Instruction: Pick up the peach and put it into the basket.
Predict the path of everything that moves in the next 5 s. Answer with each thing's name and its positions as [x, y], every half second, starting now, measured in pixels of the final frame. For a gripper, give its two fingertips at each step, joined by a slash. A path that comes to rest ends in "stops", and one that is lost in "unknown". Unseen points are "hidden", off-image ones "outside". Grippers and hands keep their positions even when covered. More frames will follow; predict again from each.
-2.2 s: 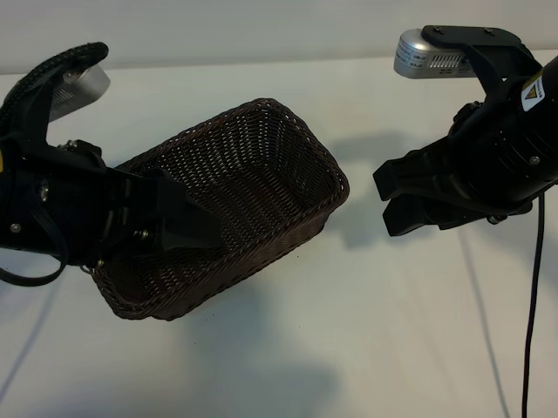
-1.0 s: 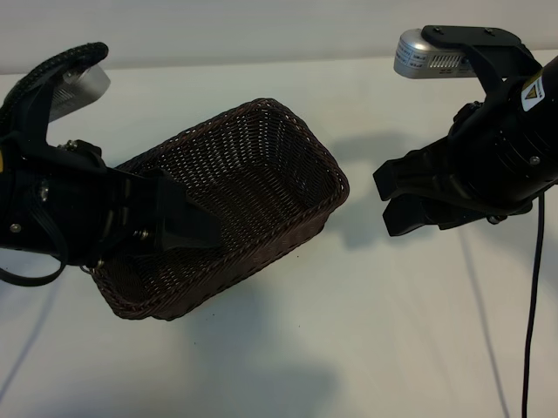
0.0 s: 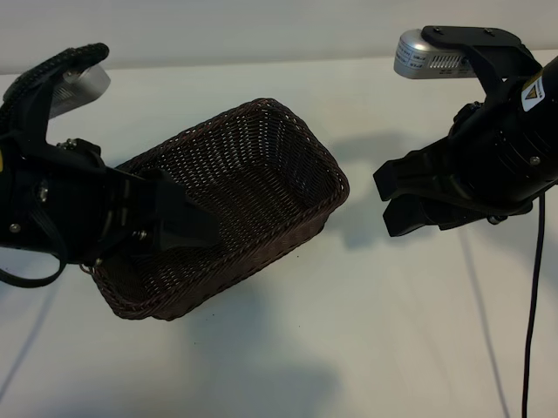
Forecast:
dark brown wicker basket: [208, 211] [208, 211] [208, 211] [208, 211] [208, 211] [208, 211] [209, 211] [214, 209] [229, 211] [247, 217] [254, 199]
robot's left gripper: [171, 236]/[215, 230] [25, 237]/[80, 229] outside/[6, 247] outside/[45, 237] [26, 260]/[69, 237] [69, 263]/[108, 241] [100, 265]/[136, 244] [110, 260]/[137, 244] [121, 255]/[128, 251] [139, 251]/[146, 247] [149, 228]/[155, 225]

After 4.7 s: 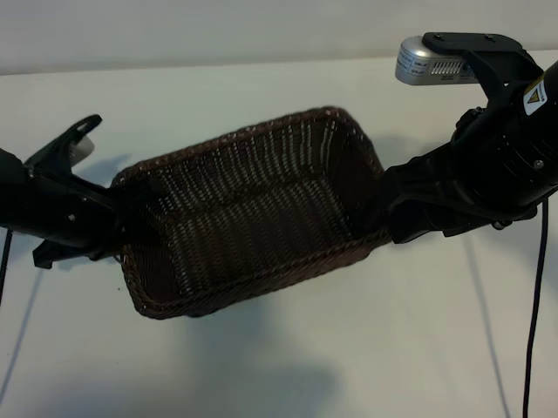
dark brown wicker basket: [254, 213] [254, 191] [271, 181] [285, 182] [289, 187] [294, 191] stops
robot's left gripper: [147, 244]/[154, 240] [147, 204]/[154, 201] [156, 171]/[163, 169] [183, 176]/[190, 174] [190, 189]/[196, 187] [185, 192]/[208, 186] [157, 166]/[196, 158] [128, 142]/[171, 132] [156, 148]/[203, 143] [107, 165]/[157, 163] [112, 179]/[162, 176]
robot's right gripper: [394, 233]/[438, 228] [396, 237]/[440, 232] [396, 240]/[440, 235] [396, 241]/[441, 236] [397, 241]/[441, 236] stops

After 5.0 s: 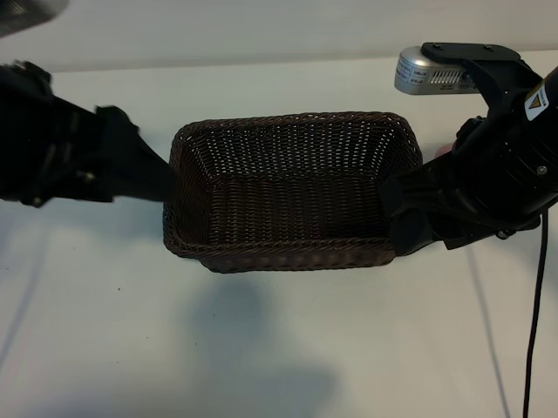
robot's left gripper: [117, 182]/[167, 180] [168, 217]/[221, 221] [174, 226]/[226, 227] [164, 239]/[216, 239] [163, 244]/[215, 243] [185, 231]/[235, 224] [187, 226]/[238, 217] [214, 240]/[266, 233] [221, 275]/[273, 271] [222, 280]/[274, 274] [226, 274]/[278, 264]

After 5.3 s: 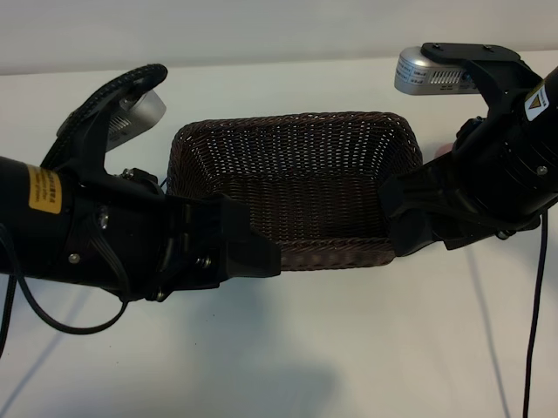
robot's left gripper: [228, 273]/[279, 262] [229, 274]/[281, 262] [218, 276]/[269, 266] [215, 283]/[266, 274] stops
robot's right gripper: [395, 246]/[439, 241] [395, 246]/[439, 241] [395, 246]/[439, 241] [395, 246]/[439, 241] [409, 244]/[451, 233] [446, 159]/[492, 147] [470, 105]/[519, 107] [446, 140]/[487, 143] [445, 152]/[484, 155] [446, 165]/[467, 167] [458, 160]/[460, 160]

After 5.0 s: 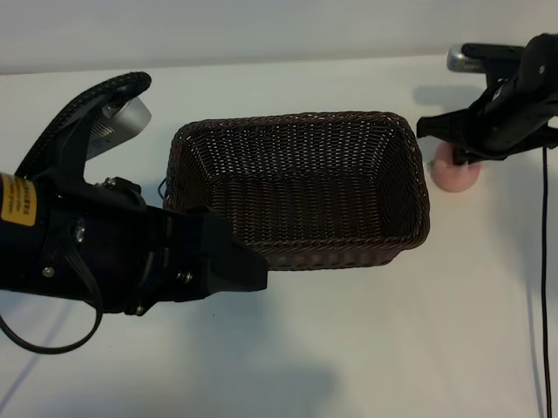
pink peach: [456, 166] [482, 127] [440, 126] [350, 170] [322, 199] [322, 207] [322, 214] stops
robot's right gripper: [458, 160]/[460, 160] [497, 105]/[501, 105] [443, 105]/[446, 105] [337, 152]/[340, 152] [315, 193]/[320, 191] [295, 178]/[333, 166] [360, 156]/[405, 142] [416, 171]/[466, 155] [413, 203]/[463, 184] [404, 220]/[457, 196] [398, 224]/[452, 203]

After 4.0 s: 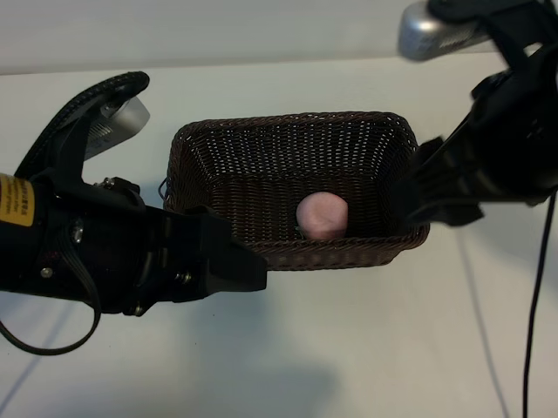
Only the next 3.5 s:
robot's right gripper: [408, 208]/[459, 189] [403, 220]/[456, 197] [396, 225]/[450, 205] [391, 223]/[449, 213] stops

